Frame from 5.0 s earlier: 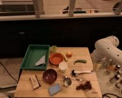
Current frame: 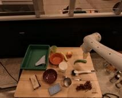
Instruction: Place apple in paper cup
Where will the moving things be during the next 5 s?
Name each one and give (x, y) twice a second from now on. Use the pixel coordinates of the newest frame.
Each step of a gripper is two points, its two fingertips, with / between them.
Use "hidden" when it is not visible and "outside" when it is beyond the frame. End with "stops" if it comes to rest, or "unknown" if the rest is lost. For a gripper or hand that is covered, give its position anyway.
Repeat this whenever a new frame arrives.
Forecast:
robot's right gripper: (84, 59)/(81, 48) (84, 58)/(81, 47) (84, 58)/(80, 47) (83, 57)/(80, 46) (82, 56)/(79, 46) (81, 56)/(78, 46) (81, 55)/(76, 45) (80, 55)/(76, 45) (80, 55)/(75, 46) (79, 56)/(74, 46) (78, 56)/(72, 47)

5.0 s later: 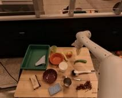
robot's right gripper: (78, 56)/(72, 47) (77, 56)/(71, 47) (77, 57)/(71, 48) (76, 58)/(71, 49) (76, 58)/(70, 49) (75, 59)/(70, 50) (75, 59)/(70, 50) (75, 59)/(70, 51) (75, 59)/(69, 51) (74, 60)/(68, 51) (72, 58)/(69, 54)

